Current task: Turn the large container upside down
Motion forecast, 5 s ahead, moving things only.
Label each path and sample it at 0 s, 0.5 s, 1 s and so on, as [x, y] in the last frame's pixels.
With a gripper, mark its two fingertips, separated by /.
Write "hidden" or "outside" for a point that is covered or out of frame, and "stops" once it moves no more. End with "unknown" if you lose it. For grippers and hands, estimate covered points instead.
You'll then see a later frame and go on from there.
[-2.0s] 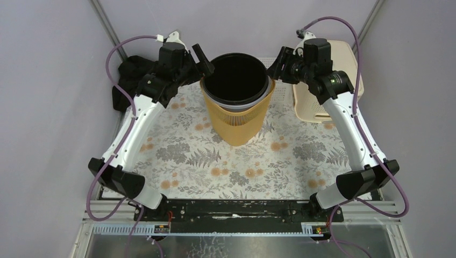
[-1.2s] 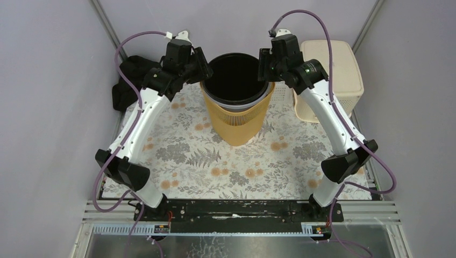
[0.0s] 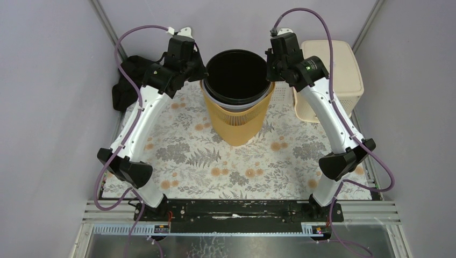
large black bucket: [237, 88] [239, 83] [244, 67] [239, 69] [235, 71] [235, 71] [235, 70] [234, 69] [233, 65] [232, 66] [220, 62]
robot's left gripper: [203, 71]/[206, 70] [204, 65]/[206, 65] [204, 54]/[205, 54] [210, 47]/[212, 46] [196, 53]/[208, 50] [187, 59]/[203, 55] [193, 64]/[209, 60] [199, 65]/[200, 65] [199, 62]/[200, 61] [194, 56]/[195, 56] [186, 57]/[187, 57]
robot's right gripper: [268, 74]/[270, 73] [270, 69]/[273, 69] [281, 57]/[284, 57] [274, 55]/[277, 55] [273, 55]/[275, 55] [273, 55]/[275, 55] [271, 54]/[273, 54] [269, 51]/[271, 51] [264, 59]/[286, 59] [277, 60]/[298, 60] [274, 64]/[291, 59]

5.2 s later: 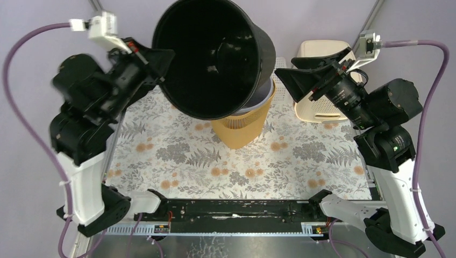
large black bucket: [212, 59] [194, 81] [209, 118] [217, 125] [215, 130] [216, 130] [216, 132] [216, 140] [223, 138] [227, 135] [230, 136]
grey bucket: [238, 102] [239, 100] [241, 94] [236, 92] [205, 70] [198, 71] stops
yellow basket: [238, 108] [238, 106] [240, 100] [236, 98] [207, 80] [201, 78] stops
robot's left gripper: [170, 51]/[170, 51] [142, 68]/[142, 68] [165, 101]/[166, 101] [179, 111]/[179, 111] [178, 117]/[179, 117] [180, 118]/[181, 118] [183, 123]/[183, 123] [185, 132]/[186, 132] [193, 127]/[196, 127] [197, 123]/[208, 121] [199, 124]/[217, 121]
robot's right gripper: [278, 67]/[293, 58] [274, 73]/[292, 72] [259, 125]/[274, 128] [245, 130]/[259, 134] [221, 114]/[233, 118] [223, 107]/[235, 113] [232, 113]/[244, 119] [252, 94]/[268, 101] [269, 90]/[289, 98] [268, 91]/[287, 98] [258, 94]/[273, 100]

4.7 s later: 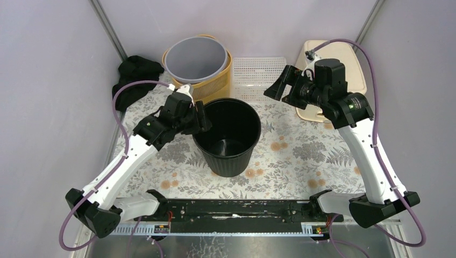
large black bucket: [227, 136] [233, 136] [233, 136] [233, 136] [233, 136] [232, 136] [211, 127] [182, 138] [172, 130] [176, 131] [184, 132]
robot's left gripper: [197, 126]/[211, 124] [204, 123]/[221, 119] [189, 109]/[210, 104] [165, 111]/[186, 106] [161, 116]/[181, 112] [163, 118]/[183, 114] [155, 110]/[176, 106] [155, 114]/[177, 109] [157, 115]/[179, 109] [158, 114]/[180, 108] [163, 116]/[185, 110]
robot's right gripper: [265, 92]/[282, 99] [248, 100]/[263, 104] [237, 106]/[253, 109] [201, 120]/[220, 119] [195, 132]/[210, 131] [211, 132]/[212, 132] [220, 114]/[220, 114] [198, 118]/[198, 119] [193, 113]/[193, 114] [199, 121]/[198, 121] [222, 142]/[222, 149]

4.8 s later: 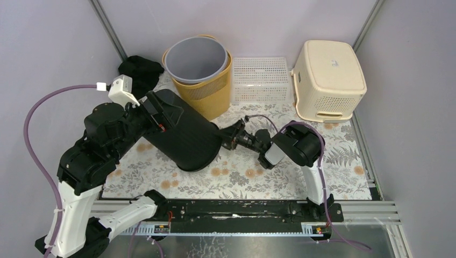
large black bucket: [180, 131] [192, 132] [203, 133] [203, 133] [170, 128] [141, 123] [132, 122] stops
grey bucket: [198, 71] [198, 71] [198, 71] [198, 71] [197, 70] [196, 68] [195, 68] [195, 68] [202, 69] [209, 70] [216, 81]
yellow basket: [201, 78] [201, 78] [201, 78] [201, 78] [200, 78] [198, 78] [197, 78] [197, 78] [204, 79] [211, 79] [220, 91]
white mesh tray: [262, 80] [262, 80] [262, 80] [262, 80] [261, 80] [261, 80] [261, 80] [261, 80] [264, 81] [268, 82] [273, 83]
cream basket: [330, 81] [330, 81] [330, 81] [330, 81] [330, 81] [330, 81] [330, 81] [330, 81] [332, 82] [334, 82] [341, 83]
robot's left gripper: [160, 115]/[182, 109] [165, 120]/[187, 114] [161, 123]/[184, 116] [172, 116]/[193, 109] [159, 115]/[181, 107] [156, 125]/[178, 116] [172, 101]/[193, 91] [169, 80]/[185, 63] [169, 84]/[184, 67] [175, 79]/[180, 75] [184, 86]/[187, 83]
robot's right gripper: [214, 132]/[213, 138] [232, 151]/[233, 157] [238, 138]/[243, 141] [248, 144]/[256, 146] [215, 142]/[223, 145] [185, 150]/[193, 151] [207, 145]/[215, 144] [227, 157]/[235, 156] [228, 159]/[237, 158] [231, 159]/[240, 156] [232, 143]/[241, 139]

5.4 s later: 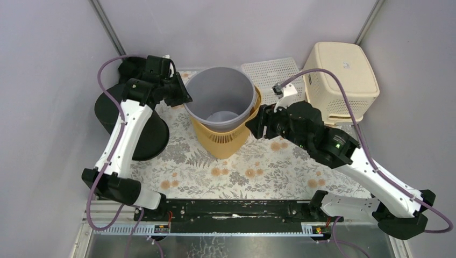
grey bucket: [220, 104] [241, 120] [242, 120] [242, 120] [242, 120] [242, 120] [242, 120] [242, 120] [243, 119] [244, 118] [236, 110]
yellow basket: [223, 116] [241, 128] [241, 128] [241, 128] [241, 128] [242, 128] [242, 128] [242, 128] [243, 128] [244, 128] [236, 122]
robot's left gripper: [187, 100]/[191, 99] [202, 116]/[220, 112] [199, 97]/[221, 94] [210, 100]/[232, 101] [204, 106]/[226, 108] [203, 110]/[225, 112] [204, 110]/[224, 112] [205, 111]/[223, 113] [205, 112]/[221, 113] [209, 112]/[212, 112] [201, 103]/[204, 103]
robot's right gripper: [246, 123]/[259, 119] [260, 113]/[275, 110] [271, 114]/[285, 112] [274, 112]/[285, 111] [272, 113]/[283, 112] [273, 114]/[283, 113] [272, 113]/[282, 112] [272, 112]/[281, 111] [271, 112]/[280, 111] [276, 111]/[279, 110] [268, 100]/[270, 100]

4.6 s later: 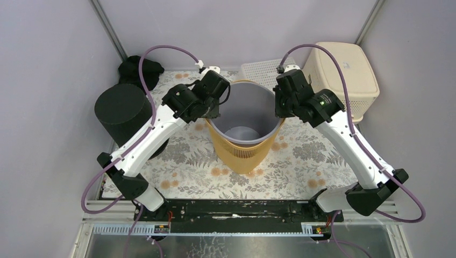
grey bucket: [244, 118] [234, 109] [220, 94] [216, 77] [221, 63] [231, 51] [242, 45] [256, 46] [267, 56] [260, 82] [242, 98]
yellow basket: [244, 128] [234, 121] [219, 109] [215, 101] [216, 99] [216, 99] [216, 99] [217, 102] [217, 102] [208, 96] [191, 88]
robot's left gripper: [209, 111]/[212, 111] [199, 101]/[202, 101] [184, 90]/[186, 89] [180, 72]/[183, 72] [179, 57]/[181, 56] [187, 48]/[190, 48] [202, 40]/[204, 40] [217, 40]/[219, 40] [232, 50]/[234, 50] [230, 95]/[232, 95] [209, 99]/[211, 99]
robot's right gripper: [277, 110]/[279, 110] [266, 99]/[267, 99] [245, 81]/[247, 81] [246, 68]/[248, 68] [258, 51]/[260, 51] [269, 45]/[271, 44] [282, 40]/[284, 40] [295, 39]/[298, 39] [306, 44]/[308, 44] [291, 82]/[293, 82] [266, 95]/[268, 95]

